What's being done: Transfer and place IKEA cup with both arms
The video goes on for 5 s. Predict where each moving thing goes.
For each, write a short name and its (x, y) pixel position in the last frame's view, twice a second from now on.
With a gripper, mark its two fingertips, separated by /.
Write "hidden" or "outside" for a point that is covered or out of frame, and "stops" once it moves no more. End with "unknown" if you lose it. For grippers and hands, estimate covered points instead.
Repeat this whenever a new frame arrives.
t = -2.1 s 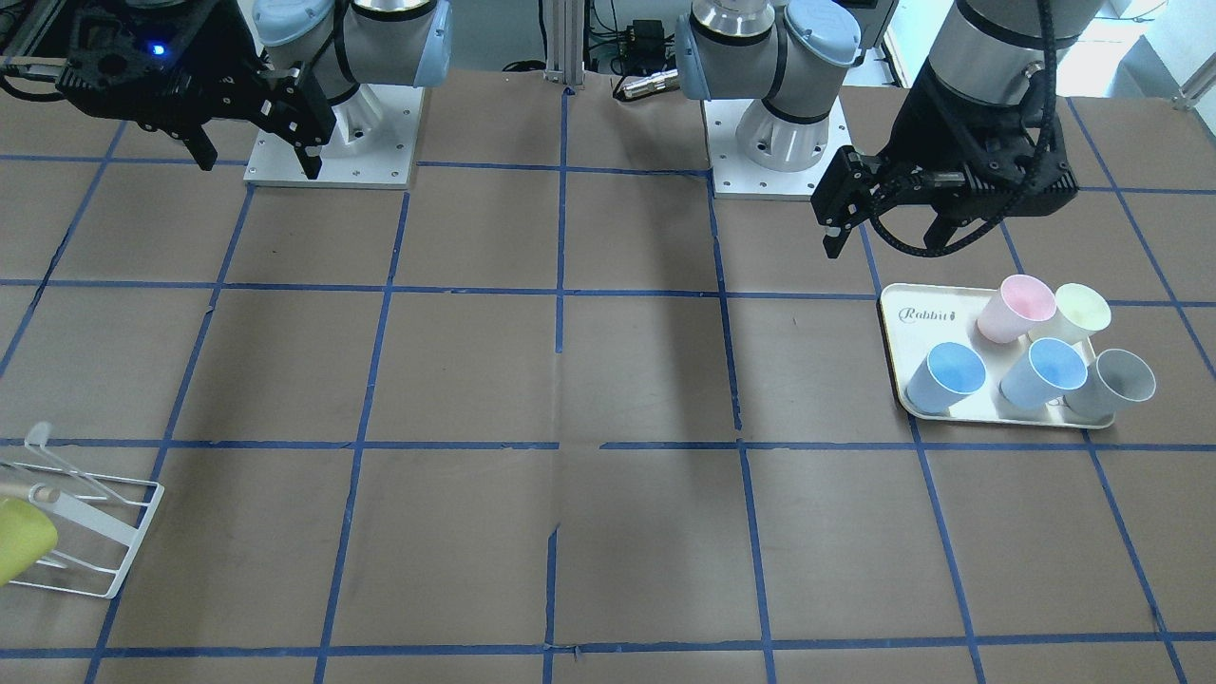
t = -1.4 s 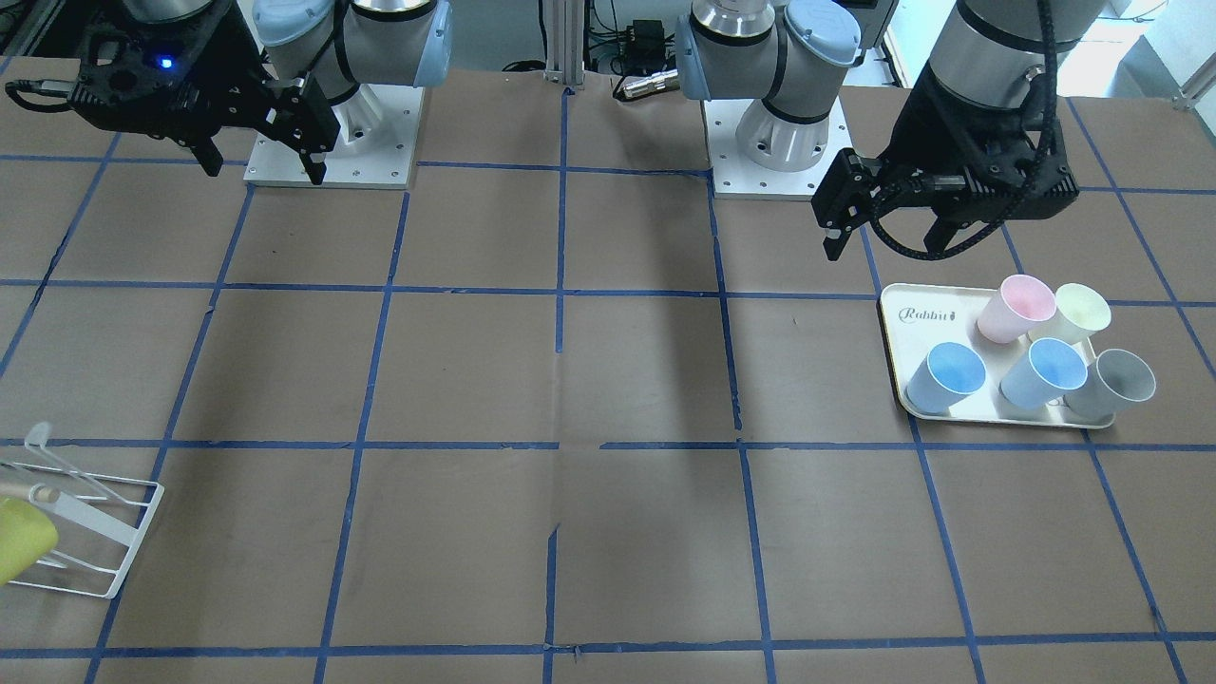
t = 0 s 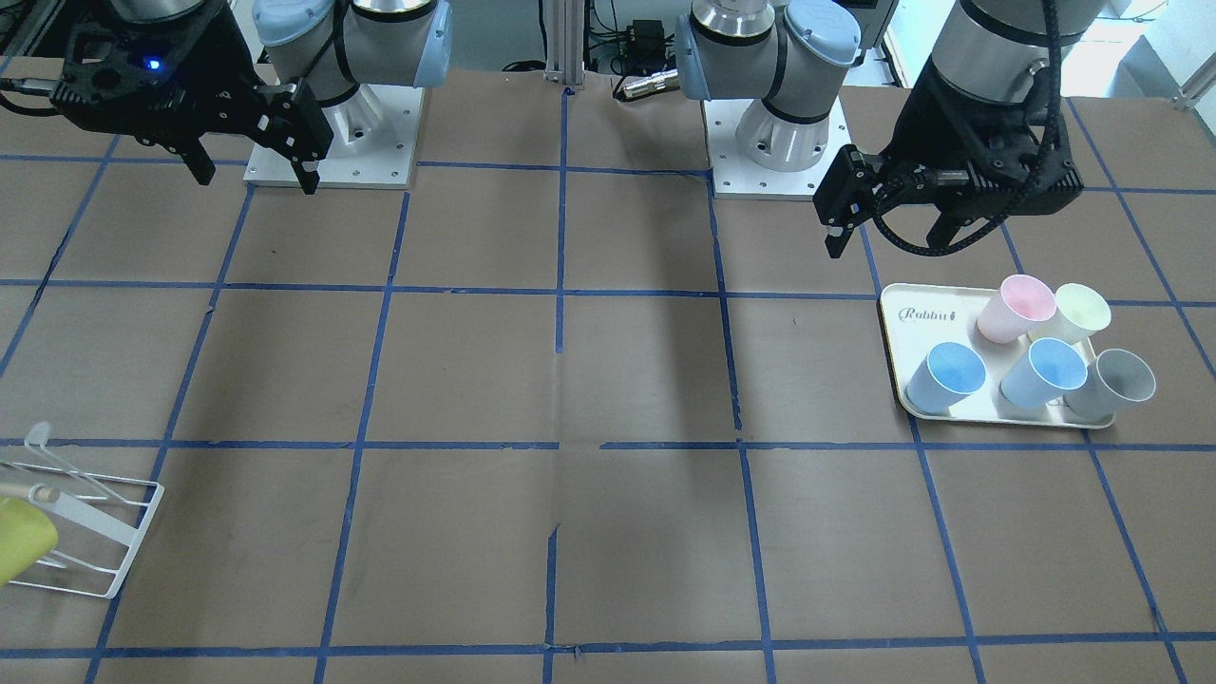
robot's right gripper: (311, 190)/(216, 182) (277, 198)/(183, 186) (236, 219)/(141, 203) (154, 298)/(51, 279) (32, 418)/outside outside outside outside outside (6, 588)/outside (10, 590)/outside

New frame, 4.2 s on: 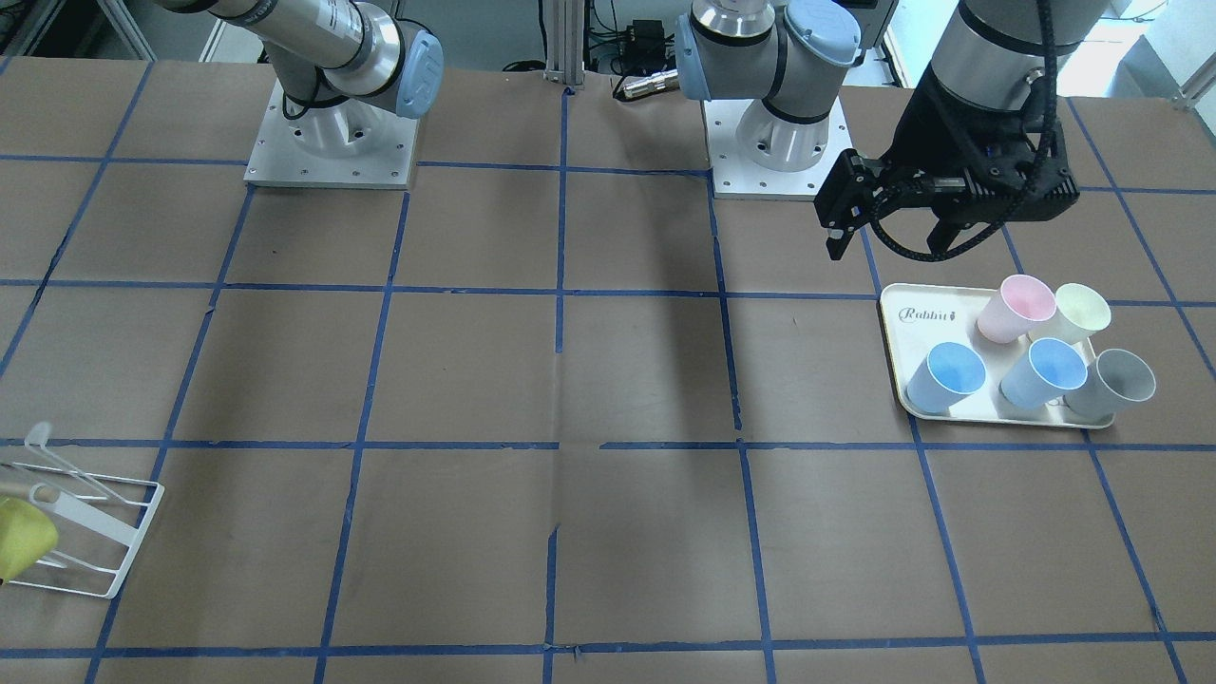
yellow plastic cup: (15, 540) (16, 539) (18, 538) (19, 538) (19, 537) (17, 536) (6, 534) hidden hidden (73, 539) (269, 457)
robot's right gripper: outside (8, 589)/outside (14, 593)/outside (18, 591)/outside (24, 584)/outside (17, 584)/outside outside outside outside (88, 593)/outside (403, 462)/(322, 483)

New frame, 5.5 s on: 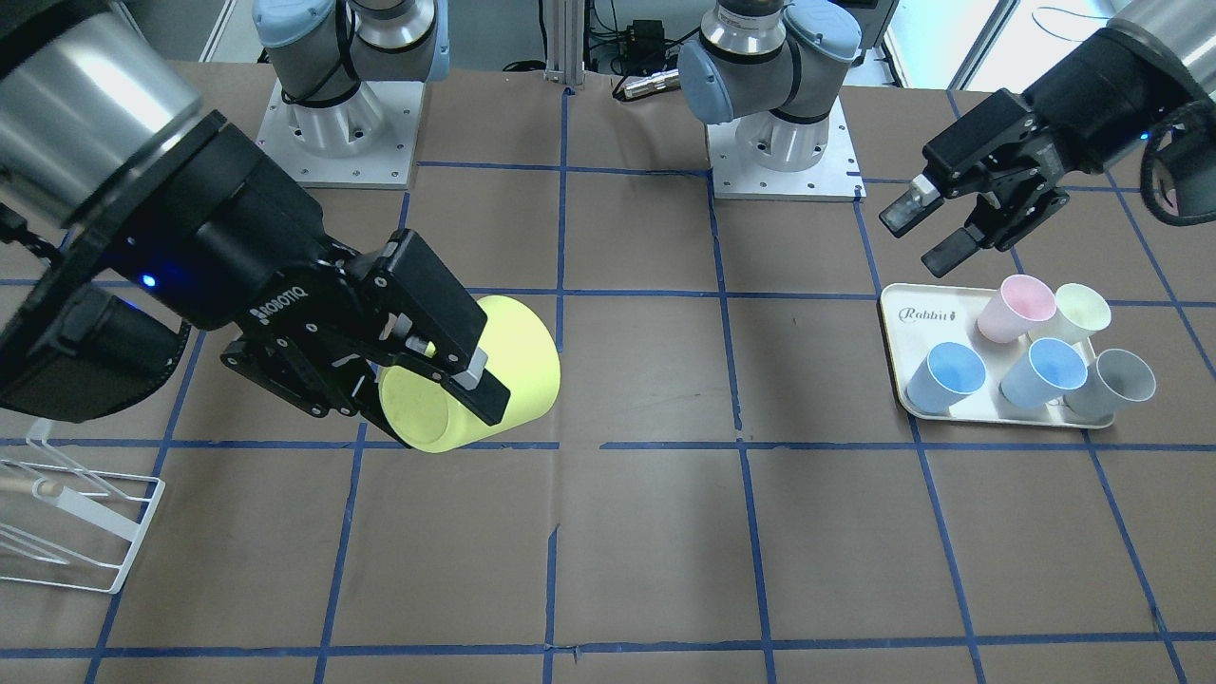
yellow plastic cup: (469, 374) (525, 317) (572, 267) (598, 232) (623, 200) (625, 208) (625, 209) (628, 202) (630, 197) stops
robot's left gripper: (923, 269)/(885, 231) (858, 286)/(858, 204) (742, 248)/(746, 138) (714, 211)/(710, 83) (680, 230)/(654, 109) (749, 259)/(723, 142) (760, 312)/(728, 211) (717, 307)/(684, 208) (710, 291)/(676, 186) (706, 302)/(672, 199) (688, 299)/(651, 194)
robot's right gripper: (499, 410)/(429, 431) (540, 392)/(490, 410) (573, 286)/(547, 308) (599, 247)/(582, 267) (609, 239)/(595, 253) (611, 247)/(597, 259) (611, 250)/(596, 262) (614, 240)/(600, 254) (614, 237)/(600, 251) stops

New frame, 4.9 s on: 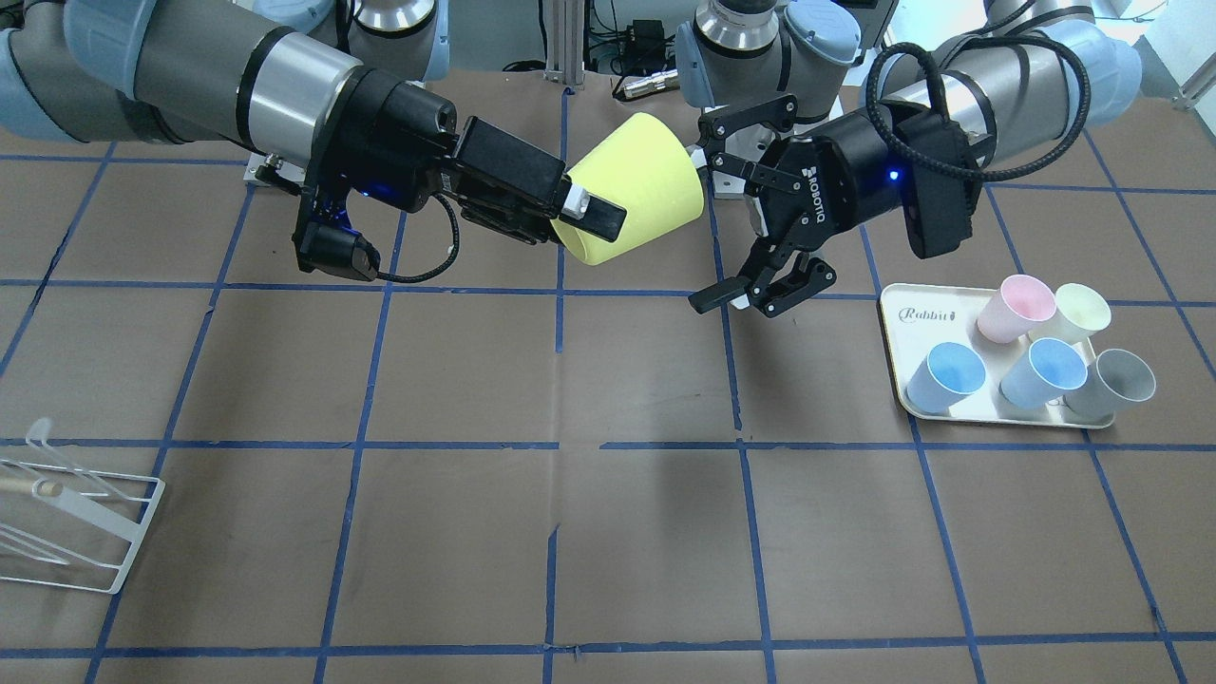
yellow plastic cup: (633, 188) (637, 182) (640, 177) (646, 172) (669, 177) (726, 199) (783, 223) (840, 254) (897, 286) (950, 299) (983, 260)
robot's left gripper: (689, 300)/(653, 194) (665, 288)/(630, 186) (646, 266)/(627, 211) (646, 240)/(641, 224) (650, 232)/(646, 222) (683, 236)/(680, 229) (789, 290)/(786, 284) (865, 391)/(862, 388) (922, 368)/(918, 368) (975, 308)/(971, 308) (1009, 274)/(1005, 273)
robot's right gripper: (618, 229)/(603, 244) (621, 224)/(606, 239) (624, 215)/(609, 231) (624, 217)/(610, 232) (614, 208)/(597, 229) (557, 212)/(555, 232) (356, 233)/(405, 264) (321, 302)/(354, 339) (397, 425)/(362, 423) (381, 395)/(320, 369) (325, 309)/(245, 282)

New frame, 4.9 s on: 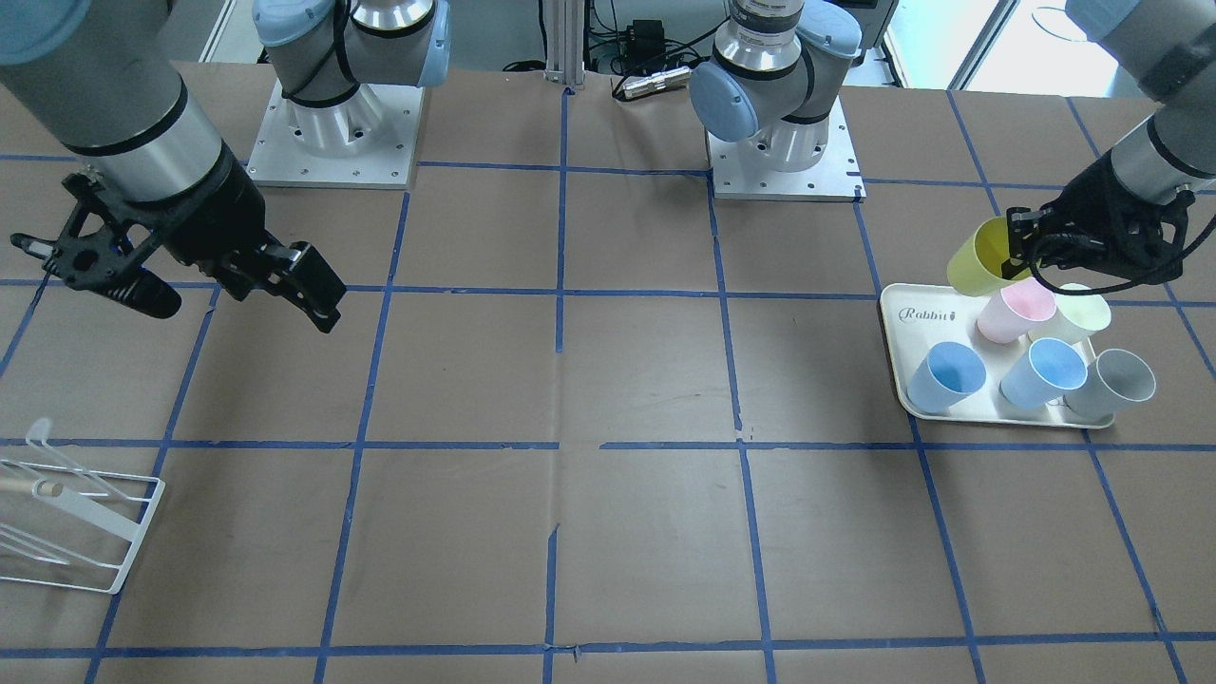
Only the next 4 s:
yellow plastic cup: (984, 258) (976, 270) (962, 280) (947, 290) (937, 296) stops
robot's left gripper: (1007, 275)/(1004, 274) (999, 284)/(995, 283) (973, 293)/(970, 292) (962, 299)/(957, 298) (992, 306)/(949, 294) (1061, 301)/(1005, 293) (1016, 293)/(939, 289) (897, 249)/(806, 246) (898, 232)/(809, 233)
robot's right gripper: (330, 320)/(252, 292) (309, 213)/(216, 197) (314, 185)/(220, 172) stops

